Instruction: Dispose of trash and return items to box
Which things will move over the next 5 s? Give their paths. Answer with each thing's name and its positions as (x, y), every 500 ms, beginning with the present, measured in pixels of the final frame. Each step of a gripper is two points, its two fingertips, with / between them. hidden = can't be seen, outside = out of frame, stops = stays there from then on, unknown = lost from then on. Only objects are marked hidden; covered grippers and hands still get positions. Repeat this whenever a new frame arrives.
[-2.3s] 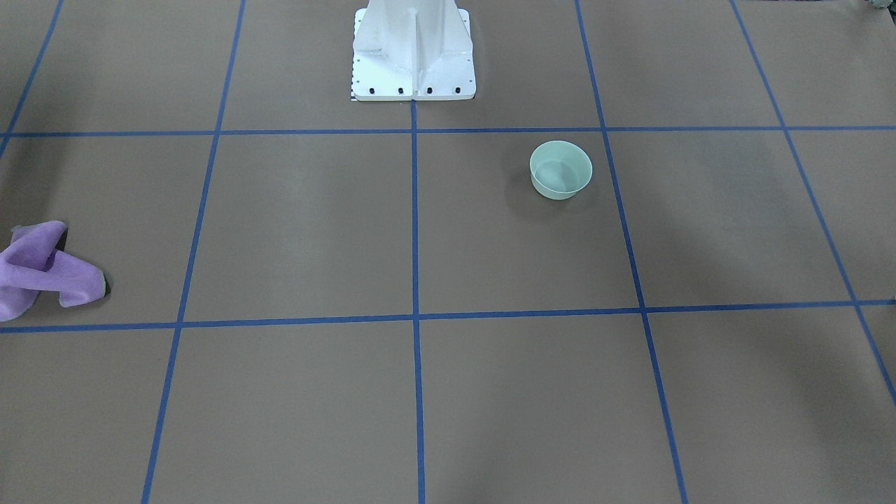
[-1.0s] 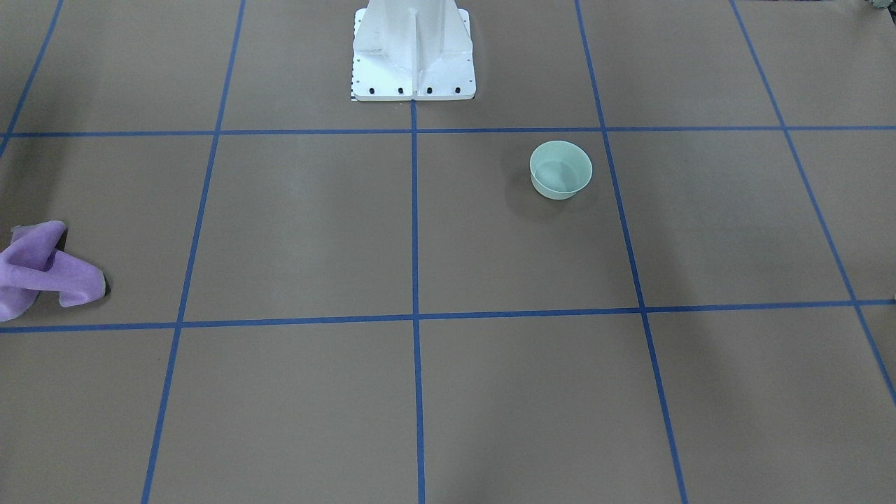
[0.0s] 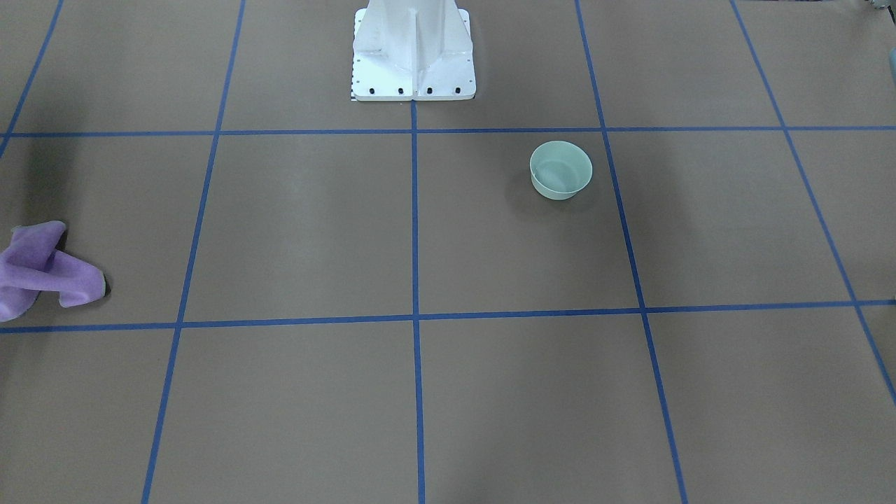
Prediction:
mint green bowl: (560, 169) (560, 169) (560, 169) (560, 169) (560, 169) (560, 169) (560, 169) (561, 167) (564, 161) (567, 156) (670, 200)
purple cloth: (43, 272) (45, 273) (46, 274) (30, 281) (11, 289) hidden hidden hidden hidden hidden hidden
right gripper: outside outside (787, 210)/(794, 218) (723, 197)/(730, 205) (644, 181)/(650, 189) (611, 176)/(616, 184) (584, 173)/(589, 180) (572, 167)/(576, 174) (582, 158)/(586, 164) (592, 149)/(595, 154) outside

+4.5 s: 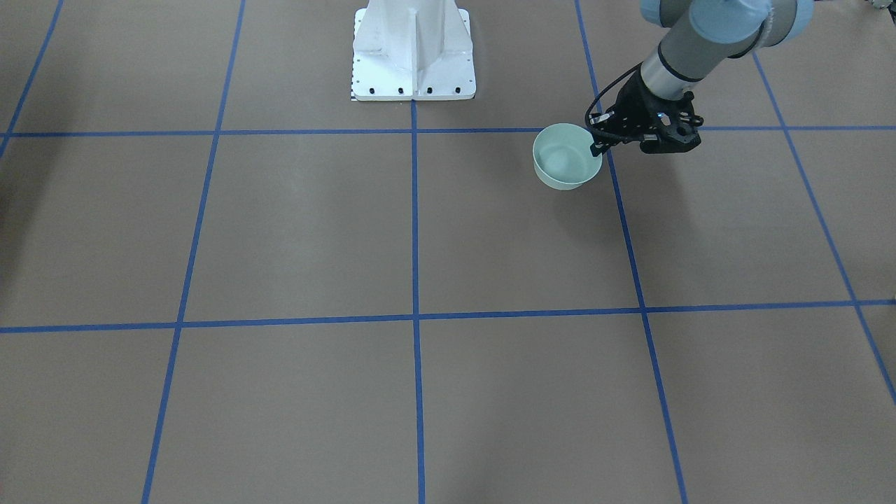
mint green bowl: (567, 155) (675, 202) (783, 249) (892, 296) hidden hidden hidden hidden hidden hidden hidden

